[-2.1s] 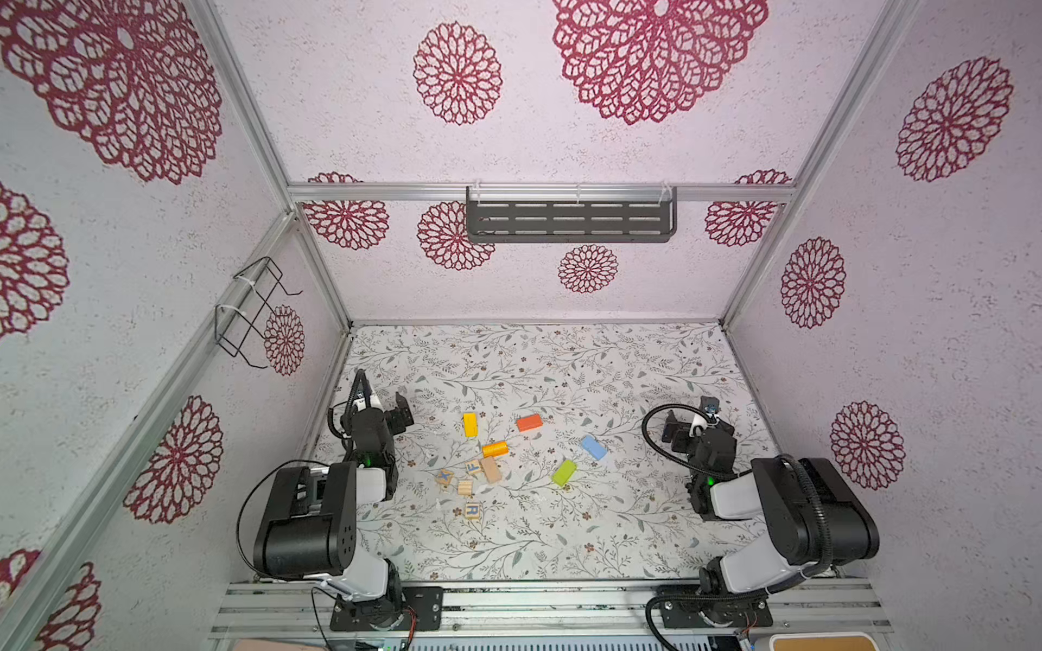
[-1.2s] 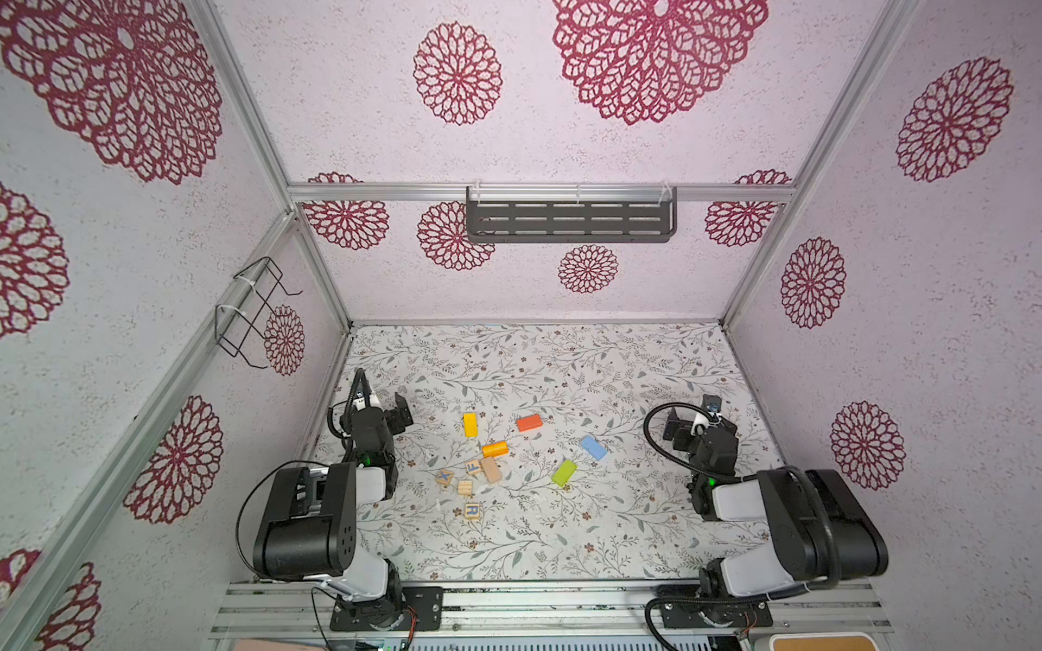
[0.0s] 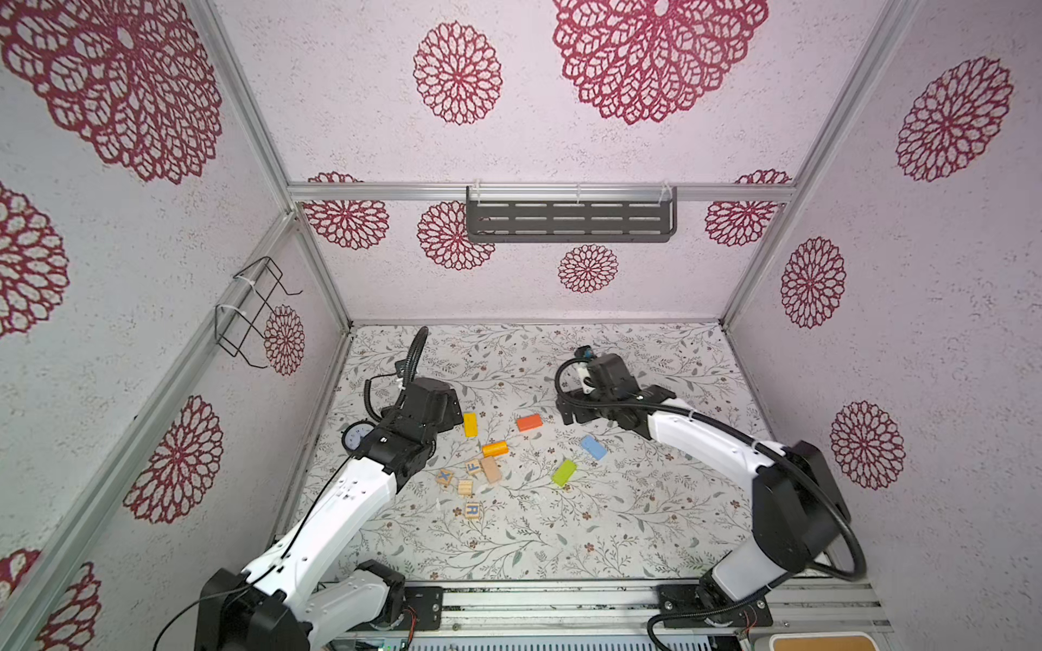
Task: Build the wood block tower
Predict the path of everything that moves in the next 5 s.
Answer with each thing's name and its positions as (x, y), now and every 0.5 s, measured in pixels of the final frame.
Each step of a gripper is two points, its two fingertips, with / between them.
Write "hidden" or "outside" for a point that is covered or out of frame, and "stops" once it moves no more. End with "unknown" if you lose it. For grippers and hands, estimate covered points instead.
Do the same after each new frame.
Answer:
red rectangular block: (529, 423) (529, 423) hidden hidden hidden hidden hidden hidden (558, 423) stops
robot's left gripper: (405, 409)/(448, 396) (401, 416)/(443, 399) (401, 423)/(442, 406) (399, 422)/(440, 404) (398, 424)/(439, 406) (398, 423)/(439, 406) (401, 423)/(442, 406) (415, 427)/(455, 413) (442, 420)/(469, 411) (460, 425)/(479, 419) (474, 435)/(506, 427)
robot's right gripper: (559, 402)/(594, 392) (521, 419)/(552, 406) (511, 419)/(542, 408) (510, 425)/(538, 414) (517, 423)/(539, 416) (529, 422)/(551, 418) (544, 421)/(567, 419) (541, 419)/(571, 418) (567, 401)/(600, 403) (582, 407)/(613, 408) (584, 412)/(619, 413)

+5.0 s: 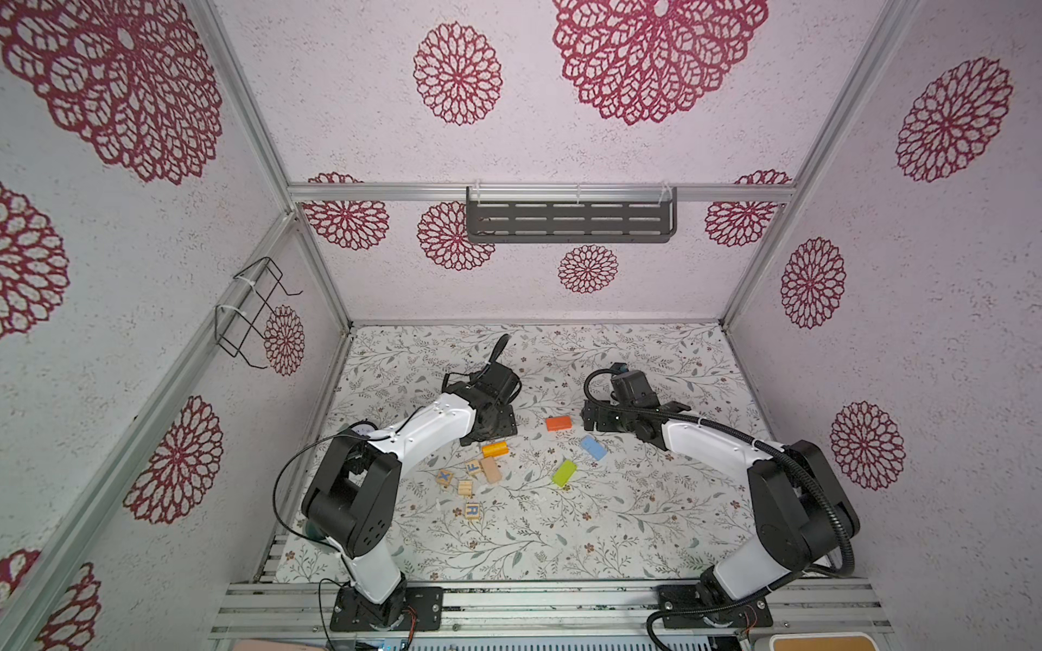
orange cylinder block: (493, 449) (493, 449) (493, 449) (495, 449) (498, 449) (499, 449) (500, 449) (513, 436) (547, 428) (562, 433) (563, 435)
robot's left gripper: (474, 435)/(506, 427) (483, 442)/(513, 437) (482, 448)/(512, 443) (483, 449)/(511, 443) (485, 446)/(508, 441) (486, 444)/(514, 440) (489, 446)/(512, 443) (501, 432)/(524, 429) (534, 423)/(557, 421) (549, 429)/(572, 426) (551, 429)/(573, 425)
robot's right gripper: (584, 412)/(619, 413) (597, 406)/(632, 410) (597, 405)/(632, 410) (596, 405)/(631, 410) (597, 405)/(631, 410) (597, 406)/(632, 411) (597, 406)/(632, 411) (598, 404)/(632, 411) (620, 405)/(653, 418) stops

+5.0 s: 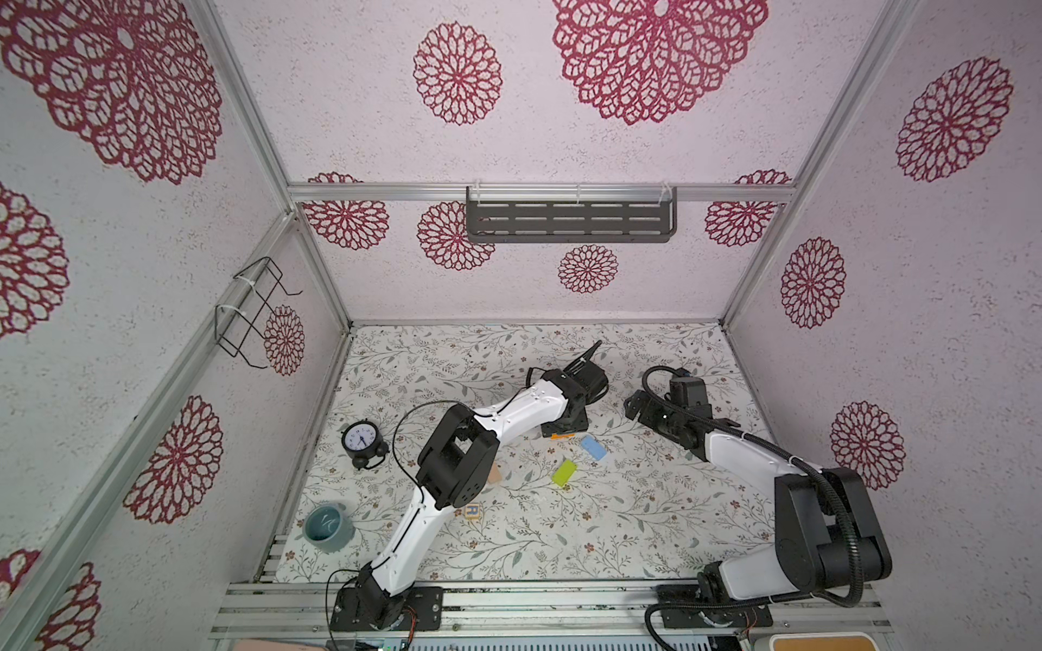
orange cylinder block: (563, 435) (646, 401) hidden hidden (669, 400) (671, 400) (672, 399) (671, 399) hidden hidden hidden
robot's left gripper: (551, 429)/(573, 425) (549, 430)/(572, 427) (529, 422)/(568, 417) (493, 435)/(532, 429) (486, 433)/(524, 425) (485, 434)/(523, 426) (484, 437)/(522, 429) (468, 440)/(506, 430) (451, 453)/(489, 441) (444, 456)/(482, 442) (443, 460)/(480, 446)
robot's right gripper: (627, 402)/(657, 418) (626, 401)/(656, 418) (639, 383)/(672, 399) (657, 392)/(690, 405) (661, 392)/(691, 402) (659, 394)/(685, 403) (663, 394)/(684, 401) (642, 398)/(663, 402) (585, 414)/(607, 414) (554, 431)/(576, 430) (545, 441)/(568, 439)

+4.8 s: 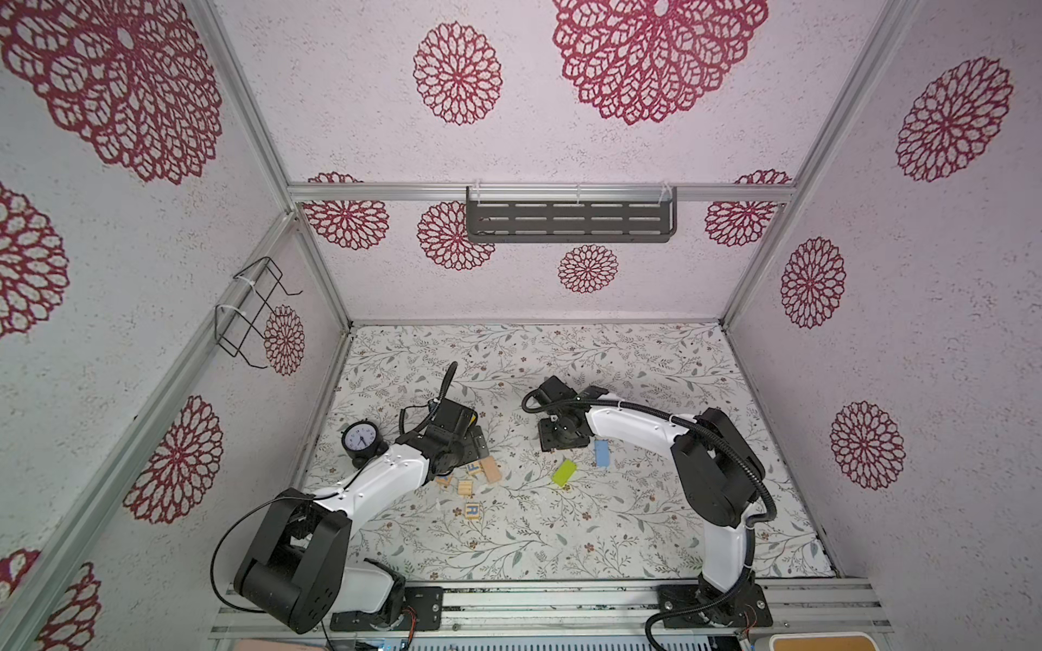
robot's left gripper: (442, 458)/(480, 443) (444, 459)/(481, 444) (443, 459)/(480, 444) (442, 458)/(479, 444) (443, 458)/(480, 444) (442, 457)/(479, 443) (441, 465)/(468, 454) (429, 474)/(450, 466) (429, 484)/(453, 476) stops
robot's right gripper: (544, 440)/(566, 438) (546, 439)/(569, 436) (552, 437)/(573, 435) (549, 433)/(571, 432) (546, 434)/(571, 433) (544, 433)/(572, 432) (544, 429)/(573, 427) (540, 420)/(567, 416) (551, 419)/(579, 417) stops

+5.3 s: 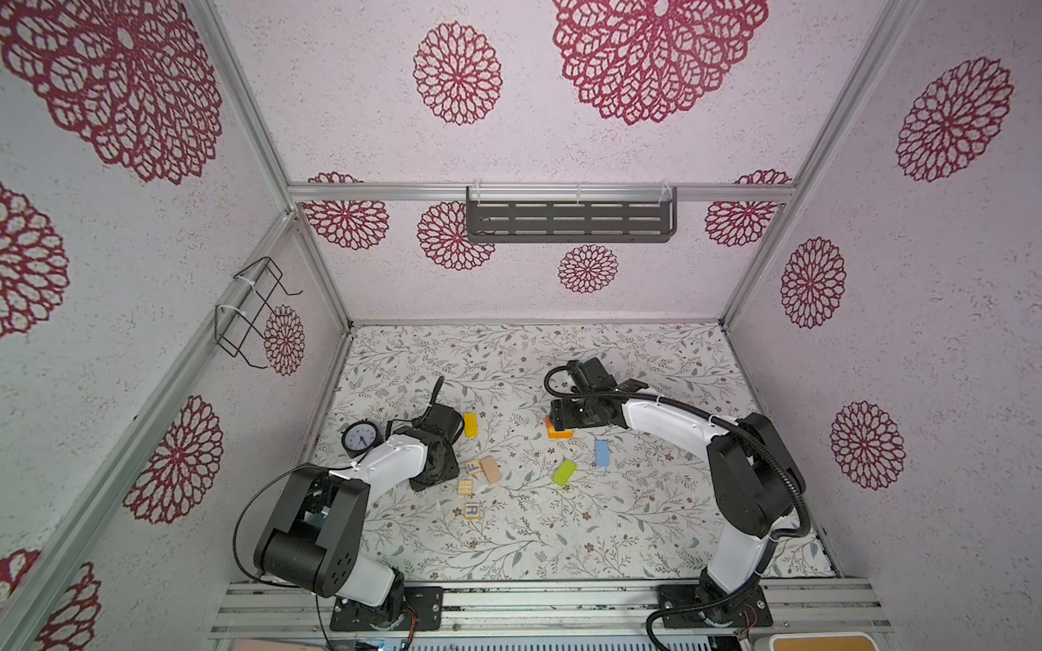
robot's left gripper: (426, 480)/(446, 473) (432, 477)/(444, 472) (438, 452)/(451, 448) (475, 421)/(488, 418) (520, 403)/(532, 402) (539, 406)/(551, 404) (545, 408)/(557, 406) (549, 414)/(561, 412) stops
robot's right gripper: (550, 417)/(578, 414) (550, 417)/(579, 414) (561, 420)/(591, 419) (591, 422)/(621, 427) (599, 421)/(629, 428) stops

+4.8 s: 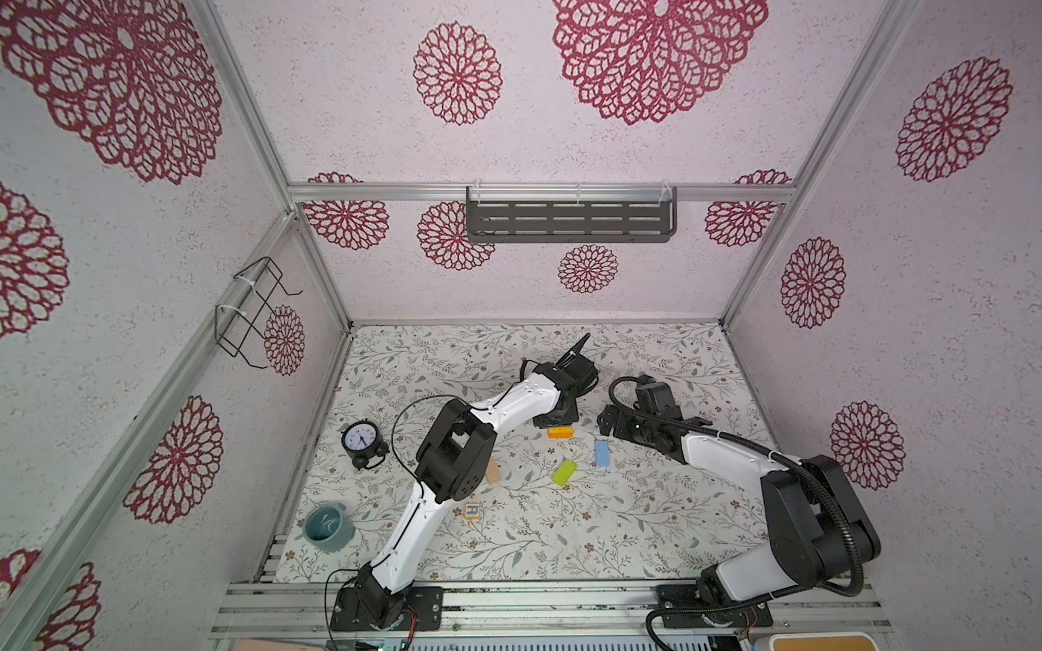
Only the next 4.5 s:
robot's left gripper: (547, 421)/(559, 420) (546, 421)/(560, 419) (542, 419)/(563, 417) (512, 406)/(549, 401) (449, 420)/(490, 409) (396, 465)/(435, 444) (387, 481)/(423, 455) (384, 479)/(420, 453) stops
robot's right gripper: (600, 418)/(633, 428) (599, 418)/(632, 427) (599, 417)/(632, 426) (603, 413)/(635, 420) (555, 420)/(582, 418) (490, 433)/(509, 428) (467, 447)/(483, 441) (463, 458)/(478, 452) (458, 465)/(474, 457) (458, 469)/(472, 462)

